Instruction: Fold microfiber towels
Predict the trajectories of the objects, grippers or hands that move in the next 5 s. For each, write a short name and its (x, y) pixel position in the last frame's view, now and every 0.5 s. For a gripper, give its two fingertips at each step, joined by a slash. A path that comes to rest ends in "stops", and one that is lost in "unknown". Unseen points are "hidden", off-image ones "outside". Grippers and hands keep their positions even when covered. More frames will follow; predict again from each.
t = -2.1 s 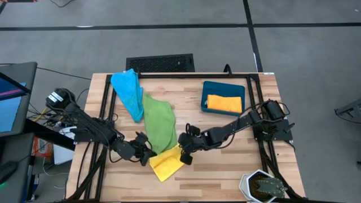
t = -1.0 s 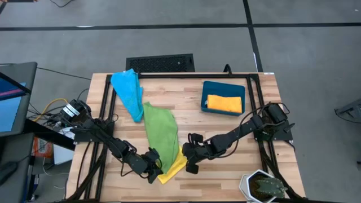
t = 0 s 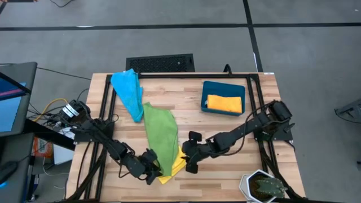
green microfiber towel: (161, 136) (161, 136) (161, 136) (161, 135) (163, 132) (170, 116) (173, 108) stops
robot's left gripper: (161, 171)/(162, 175) (159, 170)/(160, 173) (159, 172)/(159, 172) (158, 173)/(158, 173) (159, 172)/(159, 172) (158, 173)/(158, 173) (159, 171)/(159, 171) (159, 176)/(159, 176) (161, 179)/(161, 179) (152, 174)/(152, 174) (144, 169)/(144, 170)
robot's right gripper: (181, 157)/(182, 149) (173, 134)/(176, 128) (169, 130)/(169, 129) (173, 100)/(174, 99) (167, 120)/(167, 119) (177, 109)/(178, 109) (167, 121)/(167, 120) (170, 152)/(171, 151) (176, 169)/(176, 168) (162, 173)/(162, 173) (153, 178)/(153, 178)

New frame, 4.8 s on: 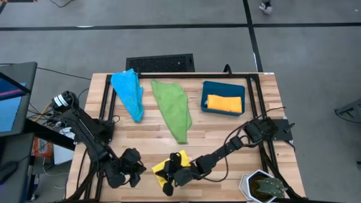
yellow microfiber towel: (172, 169) (173, 169) (175, 169) (176, 169) (178, 170) (179, 170) (180, 170) (180, 170) (181, 170) (182, 164) (184, 141)
robot's left gripper: (146, 169)/(146, 169) (144, 169)/(144, 170) (149, 166)/(149, 166) (172, 183)/(172, 183) (171, 191)/(171, 191) (166, 184)/(166, 184) (172, 180)/(172, 180) (171, 183)/(171, 183) (170, 183)/(170, 183) (170, 182)/(170, 182) (165, 155)/(165, 155)
robot's right gripper: (155, 173)/(155, 172) (157, 182)/(158, 182) (160, 172)/(161, 172) (188, 166)/(188, 166) (194, 167)/(195, 167) (196, 167)/(198, 164) (195, 161)/(204, 155) (196, 163)/(205, 158) (196, 164)/(200, 161) (196, 160)/(197, 160) (196, 131)/(197, 131)

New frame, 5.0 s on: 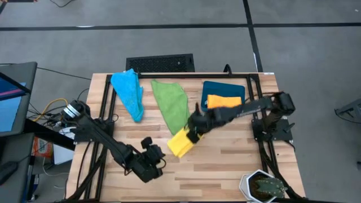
green microfiber towel: (173, 108) (172, 102) (173, 108) (173, 108) (173, 108) (173, 108) (173, 108) (173, 108) (173, 108) (182, 130) (188, 142)
yellow microfiber towel: (184, 141) (197, 100) (215, 99) (219, 100) (223, 101) stops
robot's left gripper: (165, 155)/(165, 155) (158, 134)/(158, 134) (159, 123)/(159, 123) (159, 122)/(159, 122) (160, 122)/(160, 122) (156, 122)/(156, 122) (148, 120)/(149, 121) (152, 124)/(154, 129) (153, 122)/(155, 128) (164, 119)/(166, 124) (185, 113)/(187, 119)
robot's right gripper: (196, 131)/(197, 131) (207, 97)/(208, 97) (230, 95)/(230, 95) (234, 96)/(234, 96) (236, 101)/(240, 99) (224, 100)/(233, 97) (187, 133)/(191, 126) (188, 141)/(191, 134) (187, 138)/(187, 137) (197, 164)/(197, 163) (206, 177)/(207, 175)

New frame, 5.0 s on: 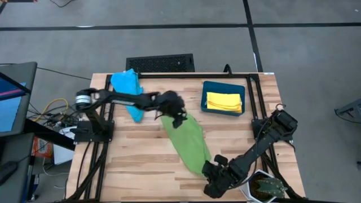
green microfiber towel: (188, 142) (188, 142) (188, 142) (184, 136) (173, 122) (173, 125) (172, 144) (172, 155) stops
robot's left gripper: (185, 113)/(187, 119) (190, 114)/(191, 119) (188, 124)/(188, 124) (178, 114)/(178, 114) (150, 87)/(150, 87) (144, 118)/(144, 118) (143, 149)/(143, 149) (140, 158)/(142, 161) (142, 159)/(144, 163) (144, 159)/(146, 163) (143, 151)/(145, 155)
robot's right gripper: (206, 177)/(207, 175) (206, 177)/(207, 175) (206, 176)/(207, 174) (206, 168)/(206, 168) (211, 126)/(211, 126) (210, 136)/(211, 135) (212, 168)/(214, 165) (206, 177)/(210, 170) (205, 177)/(211, 174) (200, 179)/(206, 177) (197, 177)/(201, 175)

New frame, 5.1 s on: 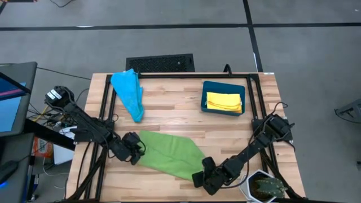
green microfiber towel: (172, 155) (172, 155) (172, 155) (172, 155) (173, 154) (172, 129) (172, 105) (177, 140) (177, 147) stops
robot's left gripper: (142, 149)/(144, 154) (143, 143)/(145, 149) (143, 146)/(143, 151) (147, 147)/(147, 147) (148, 144)/(148, 144) (140, 122)/(140, 122) (129, 104)/(129, 104) (142, 149)/(142, 149) (142, 154)/(142, 154) stops
robot's right gripper: (197, 177)/(201, 175) (197, 176)/(201, 175) (197, 176)/(201, 175) (197, 176)/(201, 175) (200, 174)/(200, 174) (207, 133)/(207, 132) (211, 107)/(211, 107) (206, 150)/(207, 150) (206, 171)/(210, 168) (212, 168)/(219, 164) (206, 165)/(213, 160)

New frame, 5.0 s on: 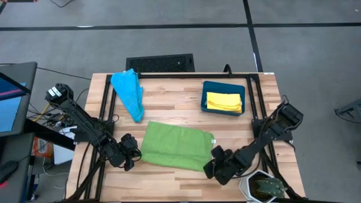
robot's left gripper: (141, 155)/(141, 155) (141, 155)/(141, 155) (141, 155)/(141, 155) (138, 166)/(138, 166) (143, 154)/(143, 154) (143, 142)/(143, 142) (145, 136)/(145, 136) (145, 135)/(145, 135) (148, 134)/(148, 134) (148, 133)/(149, 134) (148, 131)/(150, 135)
robot's right gripper: (206, 165)/(213, 160) (207, 165)/(211, 162) (208, 165)/(208, 165) (215, 169)/(215, 169) (214, 153)/(214, 153) (218, 142)/(218, 142) (214, 135)/(214, 135) (213, 135)/(213, 135) (212, 134)/(214, 133) (207, 134)/(212, 131) (200, 147)/(203, 144)

